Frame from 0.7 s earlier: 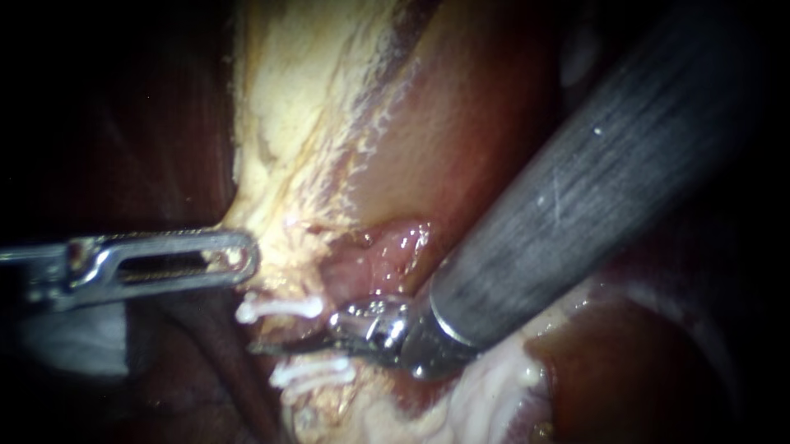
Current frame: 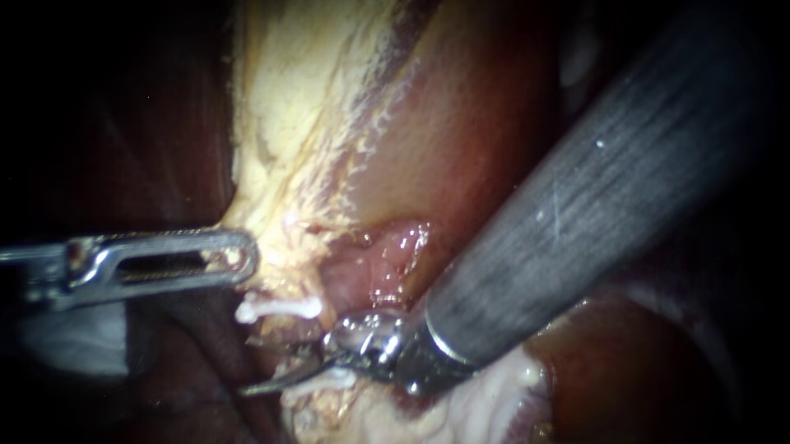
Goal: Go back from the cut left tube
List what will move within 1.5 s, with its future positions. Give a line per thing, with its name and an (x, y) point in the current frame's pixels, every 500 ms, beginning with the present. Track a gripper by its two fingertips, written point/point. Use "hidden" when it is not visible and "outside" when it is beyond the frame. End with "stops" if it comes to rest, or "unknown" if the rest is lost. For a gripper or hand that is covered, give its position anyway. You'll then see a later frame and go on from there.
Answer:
right gripper: (241, 390)/(242, 393) (259, 423)/(262, 427) (342, 365)/(350, 396) (444, 270)/(460, 337)

